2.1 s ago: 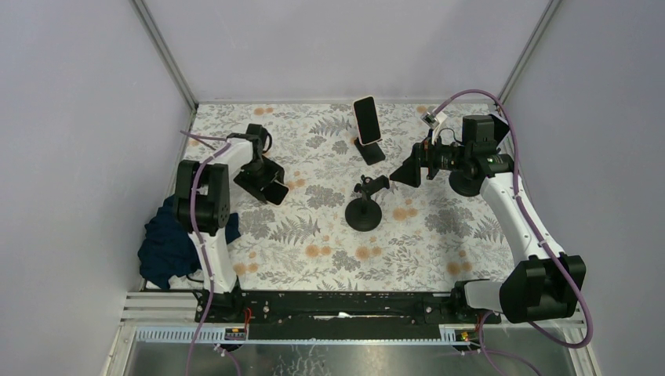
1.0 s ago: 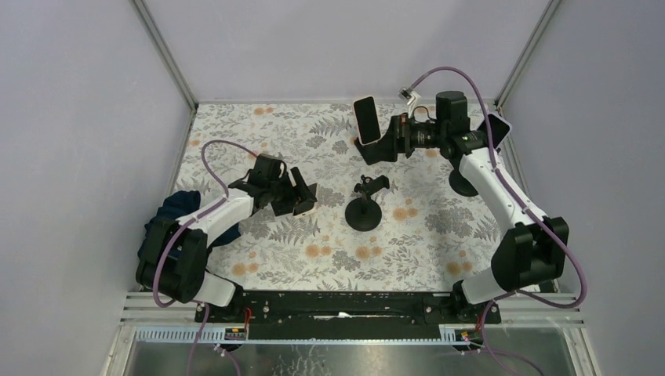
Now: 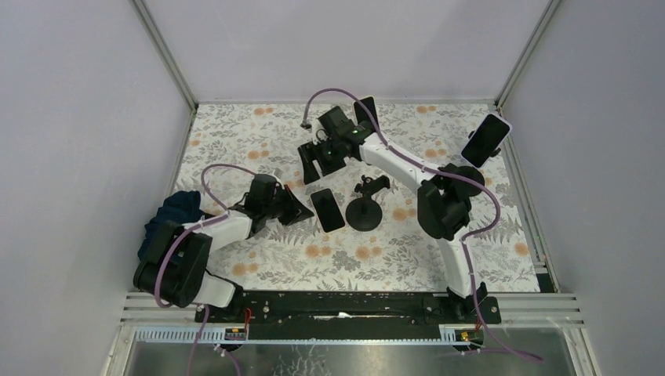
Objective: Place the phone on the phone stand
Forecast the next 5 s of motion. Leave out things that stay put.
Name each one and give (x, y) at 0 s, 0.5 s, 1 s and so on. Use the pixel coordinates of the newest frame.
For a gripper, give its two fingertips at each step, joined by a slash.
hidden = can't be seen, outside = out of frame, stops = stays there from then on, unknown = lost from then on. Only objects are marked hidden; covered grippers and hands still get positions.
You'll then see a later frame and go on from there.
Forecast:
black phone in a pale case: (327, 210) (327, 210) (327, 210) (327, 210) (322, 209) (316, 207) (315, 207) (310, 201) (304, 199) (308, 199) (308, 177)
robot's left gripper: (313, 212)/(313, 212) (284, 207)/(295, 201) (268, 206)/(281, 200) (267, 208)/(284, 201) (275, 222)/(290, 214) (291, 232)/(303, 220) (304, 231)/(313, 221) (315, 221)/(317, 219) (311, 217)/(315, 214) (309, 214)/(309, 214) (306, 198)/(306, 198)
robot's right gripper: (305, 183)/(322, 174) (314, 202)/(336, 187) (312, 203)/(335, 192) (312, 211)/(335, 199) (315, 210)/(329, 201) (308, 210)/(325, 198) (303, 204)/(321, 196) (297, 197)/(312, 190) (296, 194)/(306, 189) (300, 194)/(310, 188) (317, 180)/(327, 166)

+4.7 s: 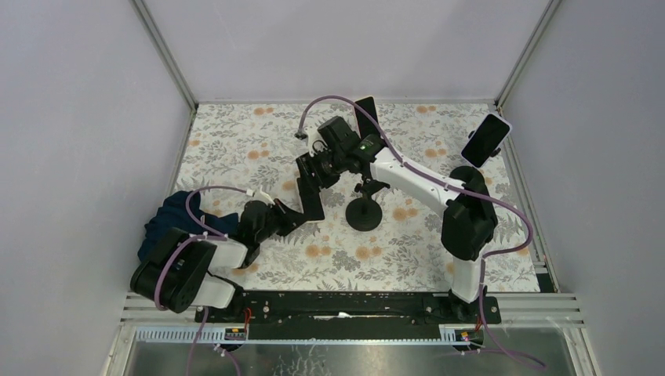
black phone in a pale case: (310, 198) (309, 166) (335, 160) (355, 163) (361, 167) (364, 170) (367, 175) (369, 181) (380, 176) (394, 166) (398, 163)
robot's left gripper: (309, 215)/(309, 215) (306, 189)/(306, 189) (329, 184)/(329, 184) (348, 189)/(348, 189) (350, 186)/(353, 191) (364, 184)/(364, 185) (367, 188)/(367, 189) (366, 192)/(367, 192) (342, 177)/(352, 192) (336, 199)/(351, 215) (365, 188)/(377, 200)
robot's right gripper: (301, 195)/(312, 187) (332, 166)/(341, 149) (348, 164)/(355, 151) (354, 164)/(354, 154) (359, 157)/(359, 156) (361, 163)/(360, 162) (365, 165)/(363, 157) (366, 168)/(366, 163) (372, 166)/(372, 164) (401, 148)/(401, 146) (402, 147)/(402, 145)

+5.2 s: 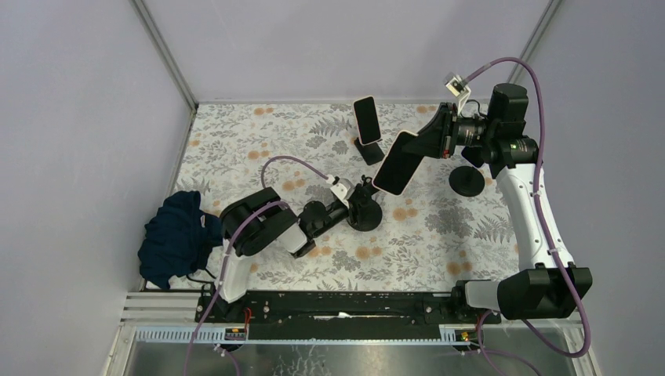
black phone in a pale case: (398, 163) (398, 165) (395, 167) (384, 170) (374, 175) (375, 177) (375, 180) (371, 186) (364, 197) (357, 207) (351, 216)
black round-base phone stand: (366, 205) (360, 213) (352, 216) (348, 217) (348, 217) (348, 217) (348, 217) (348, 218) (349, 220) (351, 222) (355, 225)
robot's left gripper: (366, 191)/(375, 199) (366, 204)/(367, 207) (352, 210)/(353, 220) (337, 223)/(342, 239) (319, 192)/(329, 200) (334, 213)/(350, 216) (328, 207)/(342, 208) (334, 206)/(336, 207) (336, 207)/(337, 207) (343, 204)/(344, 205) (346, 208)/(347, 208)
robot's right gripper: (402, 147)/(402, 145) (402, 149)/(402, 147) (399, 151)/(399, 150) (387, 155)/(387, 153) (371, 166)/(370, 163) (373, 167)/(372, 164) (373, 170)/(372, 167) (373, 170)/(372, 167) (370, 175)/(370, 173) (348, 210)/(346, 207) (344, 211)/(342, 208)

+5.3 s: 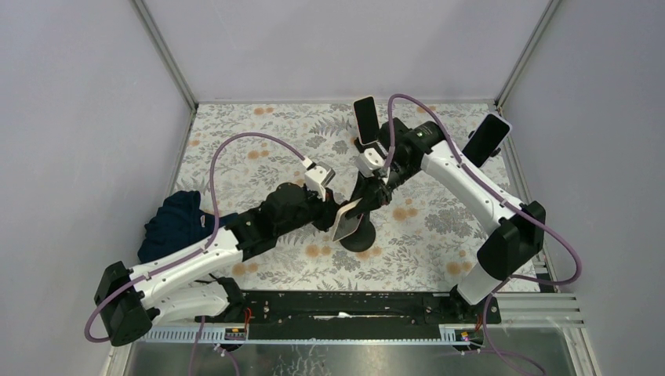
black phone in a pale case: (348, 220) (346, 228) (346, 229) (348, 224) (352, 221) (357, 219) (357, 215) (357, 210) (357, 206) stops
robot's left gripper: (347, 211)/(348, 211) (351, 216)/(352, 216) (351, 217)/(352, 218) (349, 213)/(350, 214) (351, 207)/(352, 208) (350, 206)/(351, 207) (348, 200)/(349, 201) (350, 199)/(350, 200) (347, 192)/(348, 193) stops
robot's right gripper: (346, 216)/(344, 213) (343, 230)/(341, 227) (345, 222)/(343, 219) (348, 218)/(346, 215) (353, 219)/(351, 216) (358, 212)/(357, 209) (360, 205)/(359, 203) (363, 203)/(362, 201) (366, 198)/(366, 196) stops

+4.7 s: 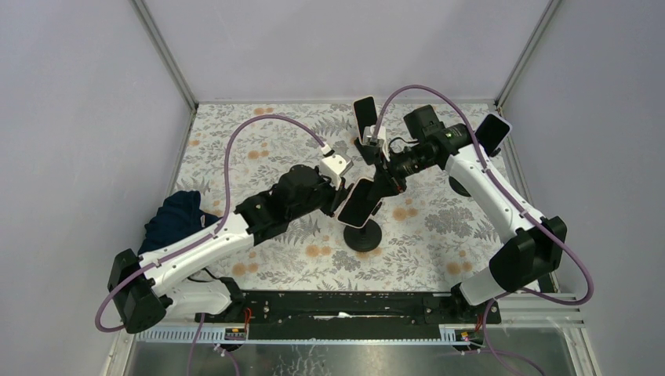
black phone in a pale case: (359, 203) (358, 201) (358, 200) (361, 200) (363, 199) (363, 200) (363, 200) (378, 191) (393, 189) (386, 192) (401, 188)
black round-base phone stand: (363, 224) (363, 224) (363, 223) (363, 223) (364, 223) (364, 223) (364, 223) (383, 212) (404, 199) (413, 191) (416, 190)
robot's left gripper: (347, 191)/(348, 192) (346, 190)/(346, 190) (344, 190)/(345, 190) (345, 191)/(346, 191) (347, 191)/(347, 191) (348, 192)/(348, 192) (347, 194)/(348, 194) (347, 206)/(347, 206) (342, 211)/(342, 211) (338, 213)/(346, 219) (350, 207)/(363, 213)
robot's right gripper: (369, 196)/(370, 194) (369, 195)/(370, 192) (368, 193)/(369, 191) (371, 193)/(372, 191) (372, 192)/(373, 190) (372, 192)/(374, 190) (371, 193)/(373, 192) (376, 185)/(378, 183) (397, 189)/(398, 187) (390, 188)/(392, 187) (410, 187)/(411, 185)

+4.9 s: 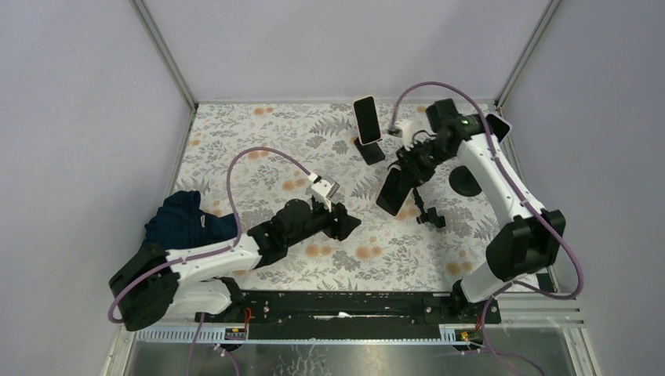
black phone in a pale case: (394, 191) (423, 180) (441, 174) (442, 173) (426, 182) (401, 199) (393, 208) (389, 214) stops
black round-base phone stand: (416, 190) (416, 190) (416, 190) (414, 192) (381, 204) (335, 212) (335, 205) (335, 199) (339, 192) (345, 183) (345, 181)
robot's left gripper: (348, 211)/(361, 219) (367, 171)/(383, 180) (395, 152)/(404, 170) (404, 160)/(404, 161) (357, 189)/(359, 190) (302, 203)/(304, 204) (306, 206)/(308, 206) (311, 206)/(312, 205) (311, 198)/(312, 198) (323, 189)/(324, 189) (318, 185)/(319, 185)
robot's right gripper: (400, 188)/(402, 186) (432, 180)/(434, 179) (450, 176)/(451, 175) (451, 175)/(452, 175) (448, 177)/(450, 177) (409, 197)/(411, 196) (394, 210)/(395, 210) (392, 215)/(402, 212) (396, 182)/(408, 169) (376, 184)/(379, 163) (373, 183)/(376, 161)

